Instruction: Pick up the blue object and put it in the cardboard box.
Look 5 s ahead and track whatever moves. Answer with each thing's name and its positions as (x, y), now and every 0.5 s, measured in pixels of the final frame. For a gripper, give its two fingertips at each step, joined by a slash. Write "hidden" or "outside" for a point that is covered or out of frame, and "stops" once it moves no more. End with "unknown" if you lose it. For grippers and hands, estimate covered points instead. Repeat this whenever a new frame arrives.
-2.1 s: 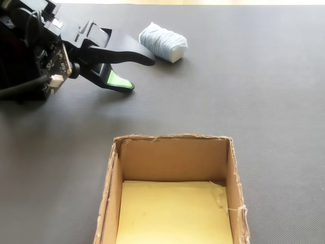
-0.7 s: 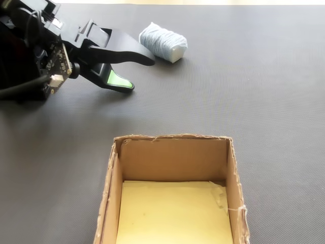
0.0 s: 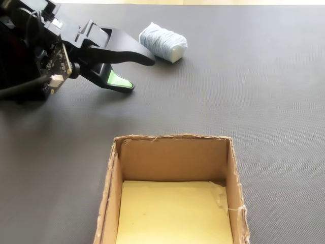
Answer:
black gripper with green pad: (133, 88)/(154, 62) (133, 88)/(154, 62) (133, 88)/(154, 62) (133, 84)/(154, 57) (132, 75)/(153, 46) (130, 68)/(149, 37) (124, 66)/(146, 36) (128, 54)/(155, 25) (137, 49)/(166, 24) (143, 53)/(175, 34) (154, 49)/(178, 30)

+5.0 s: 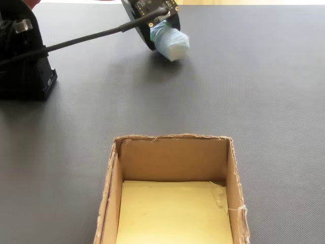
light blue yarn-wrapped block: (169, 40) (161, 30) (151, 35) (164, 43) (149, 50) (158, 106) (153, 133) (172, 178) (204, 211) stops
black gripper with green pad: (154, 49)/(178, 30) (152, 41)/(175, 18) (143, 45)/(165, 21) (159, 49)/(182, 25) (147, 64)/(169, 37) (169, 116)/(185, 98) (166, 139)/(180, 124) (173, 129)/(178, 109) (169, 113)/(174, 87) (169, 75)/(182, 42) (167, 48)/(186, 10)

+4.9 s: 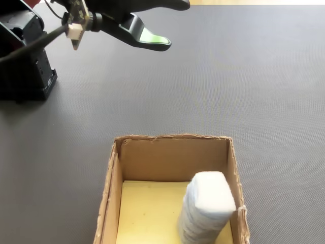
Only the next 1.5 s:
black gripper with green pad: (170, 45)/(189, 6) (157, 60)/(177, 24) (144, 75)/(165, 43) (133, 87)/(155, 57)

